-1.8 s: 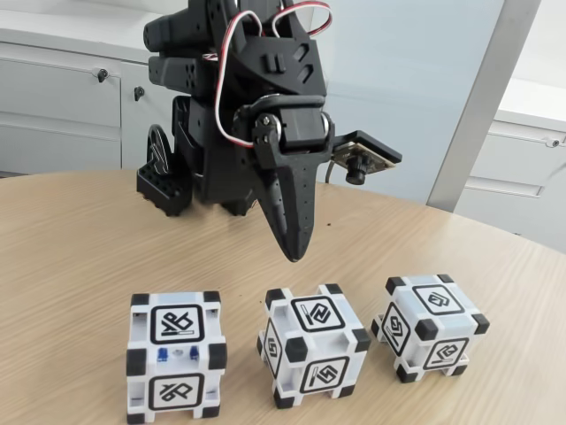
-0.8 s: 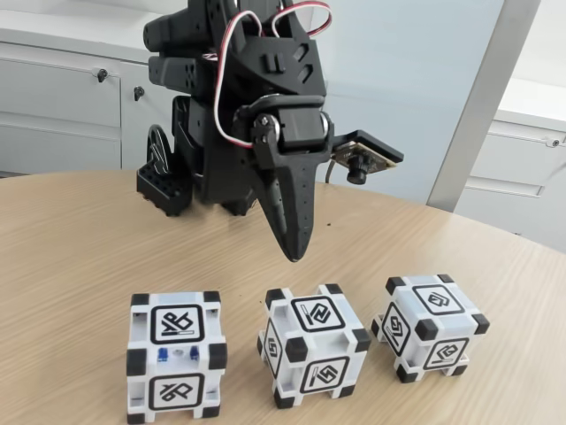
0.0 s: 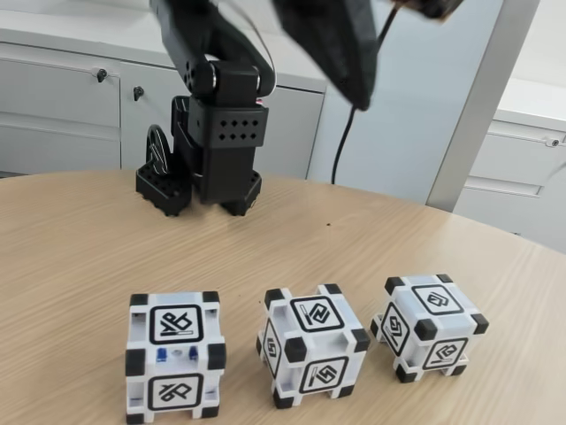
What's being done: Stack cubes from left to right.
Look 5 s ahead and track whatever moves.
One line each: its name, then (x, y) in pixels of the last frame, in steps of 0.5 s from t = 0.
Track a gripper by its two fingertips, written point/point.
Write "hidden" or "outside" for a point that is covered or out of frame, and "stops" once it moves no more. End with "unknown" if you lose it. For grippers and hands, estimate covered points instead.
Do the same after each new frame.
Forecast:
white cube with black corners and heart-like symbol: (431, 328) (431, 328) (431, 328) (431, 328) (431, 328) (431, 328) (434, 323) (442, 313) (449, 275) (413, 155) (265, 154)
black robot gripper: (358, 106)/(364, 109) (430, 165)/(434, 167) (445, 234)/(450, 238) (432, 228)/(508, 286) (416, 250)/(497, 319) (401, 272)/(486, 353) (395, 283)/(479, 367) (403, 278)/(477, 352) (407, 247)/(475, 305) (368, 137)/(432, 164) (243, 151)/(253, 169)

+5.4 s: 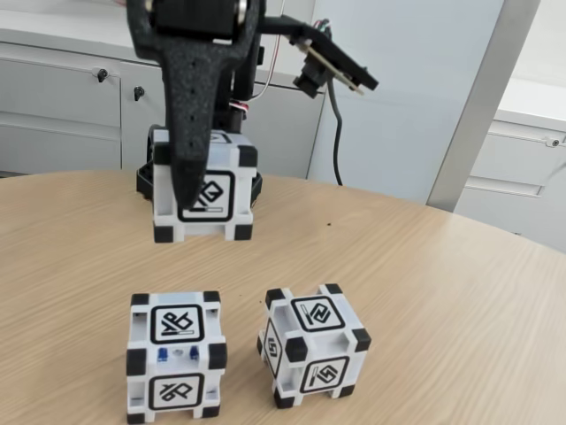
white cube with black corners and heart-like symbol: (204, 184) (198, 215) (192, 247) (185, 267) (178, 269) (178, 282) (180, 289) stops
black robot gripper: (196, 180)/(186, 207) (192, 206)/(180, 245) (187, 232)/(174, 283) (182, 248)/(166, 307) (176, 249)/(156, 308) (176, 261)/(157, 326) (178, 265)/(162, 374) (202, 168)/(196, 182) (251, 178)/(357, 195) (273, 241)/(391, 328) (281, 250)/(386, 349)

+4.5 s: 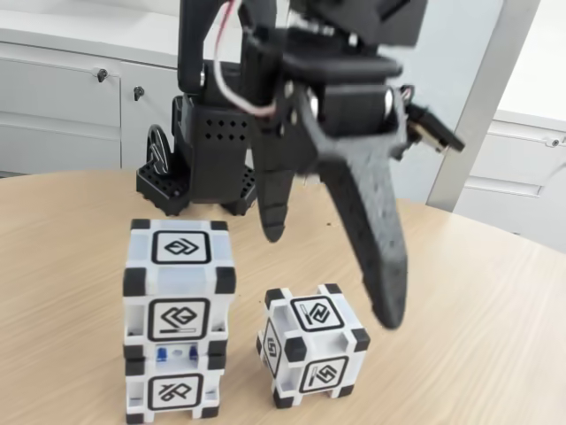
white cube with black corners and S-like symbol: (314, 344) (314, 344) (314, 344) (314, 344) (311, 343) (296, 313) (295, 255) (309, 176) (287, 142) (233, 153) (180, 163)
black robot gripper: (273, 241)/(391, 328) (281, 250)/(386, 349) (289, 260)/(381, 370) (296, 269)/(376, 391) (295, 310)/(340, 401) (282, 296)/(307, 374) (280, 249)/(302, 316) (290, 184)/(322, 236) (271, 159)/(298, 202) (228, 168)/(238, 213) (186, 177)/(179, 223)

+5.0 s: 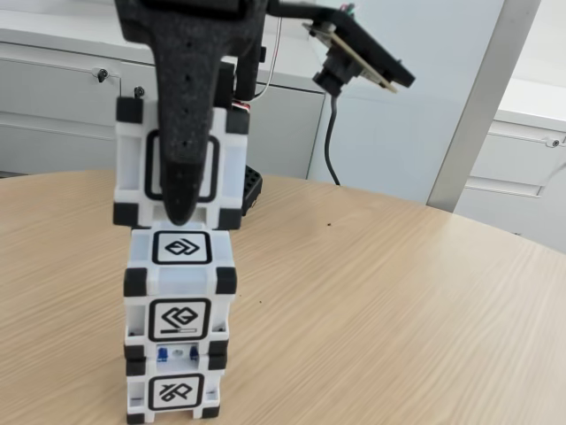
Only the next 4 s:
white cube with black corners and S-like symbol: (180, 163) (180, 182) (180, 201) (180, 212) stops
black robot gripper: (186, 177)/(179, 223) (200, 127)/(181, 183) (214, 76)/(183, 143) (224, 54)/(191, 117) (226, 74)/(209, 112) (228, 95)/(227, 107) (234, 179)/(238, 181) (236, 247)/(239, 249) (235, 260)/(237, 263)

